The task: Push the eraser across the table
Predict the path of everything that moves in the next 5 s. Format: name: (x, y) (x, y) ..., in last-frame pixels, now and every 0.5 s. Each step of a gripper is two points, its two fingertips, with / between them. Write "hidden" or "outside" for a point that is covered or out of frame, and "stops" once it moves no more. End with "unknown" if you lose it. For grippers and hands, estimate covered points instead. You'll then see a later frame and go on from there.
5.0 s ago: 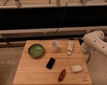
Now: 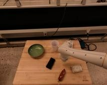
robot's right gripper: (62, 64)/(62, 63) (59, 65)/(59, 64) (55, 66)/(54, 65) (49, 66)/(48, 66) (47, 66)/(46, 66) (52, 65)/(52, 65) (50, 66)/(49, 65) (47, 67)/(46, 66) (52, 65)/(51, 65) (50, 65)/(49, 65) (46, 66)/(45, 65)

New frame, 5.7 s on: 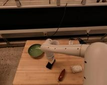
robot's right gripper: (51, 64)/(50, 64) (48, 65)/(47, 65) (50, 64)/(49, 63) (50, 64)/(49, 63) (49, 64)/(48, 64) (50, 64)/(49, 64) (51, 64)/(50, 64) (50, 64)/(50, 64) (56, 64)/(55, 64) (56, 66)/(55, 65) (55, 66)/(54, 65)

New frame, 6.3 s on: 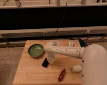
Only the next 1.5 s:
black rectangular eraser: (46, 62) (46, 62) (44, 61) (42, 60)
robot's right gripper: (51, 64)/(50, 64) (49, 64)/(48, 63) (48, 64)/(48, 63) (45, 63)/(44, 62)

